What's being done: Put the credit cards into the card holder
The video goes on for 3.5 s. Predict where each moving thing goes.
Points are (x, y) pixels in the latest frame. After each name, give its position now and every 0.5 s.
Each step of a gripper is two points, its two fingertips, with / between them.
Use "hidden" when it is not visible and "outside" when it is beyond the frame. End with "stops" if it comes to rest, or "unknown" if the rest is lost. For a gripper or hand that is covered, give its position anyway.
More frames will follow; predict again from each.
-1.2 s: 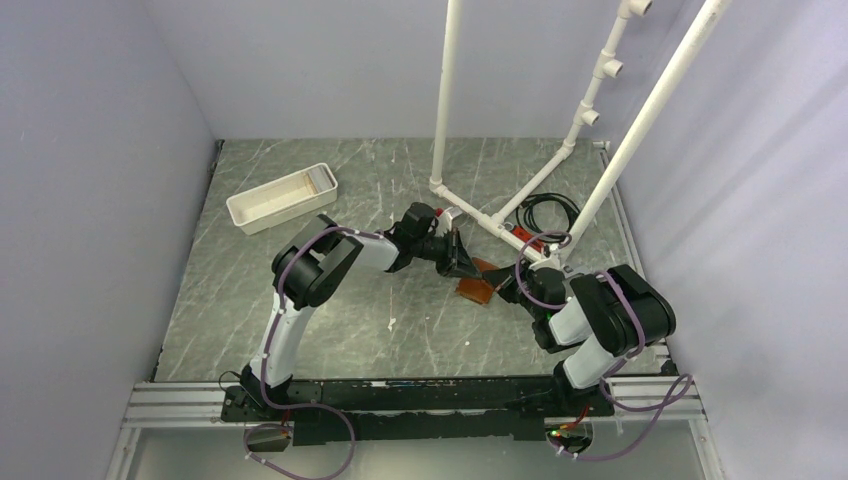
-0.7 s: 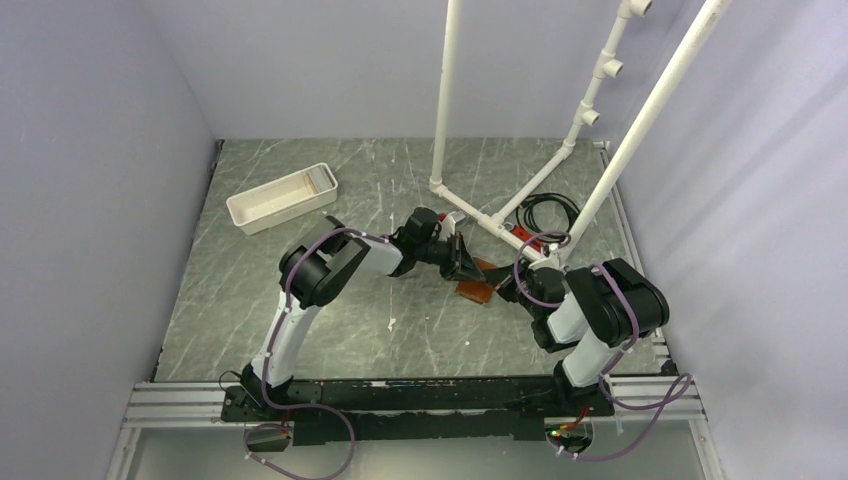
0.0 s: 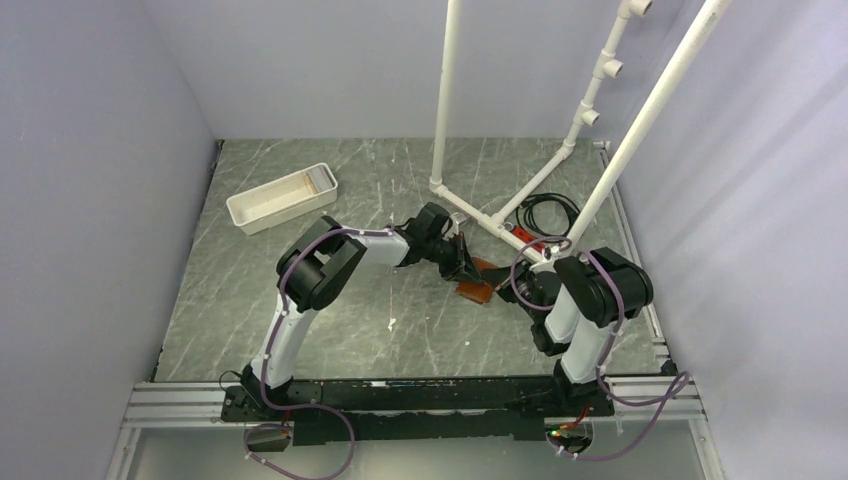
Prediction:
robot's left gripper: (482, 283)/(482, 283) (481, 283)/(481, 283) (481, 283)/(481, 283) (481, 283)/(481, 283) (481, 284)/(481, 284) (478, 275)/(478, 275) (452, 262)/(464, 258) (395, 249)/(414, 255)
robot's right gripper: (483, 274)/(483, 274) (485, 274)/(487, 275) (488, 280)/(488, 280) (485, 276)/(485, 276) (485, 281)/(485, 281) (482, 269)/(482, 269) (476, 237)/(496, 241) (458, 265)/(493, 258)

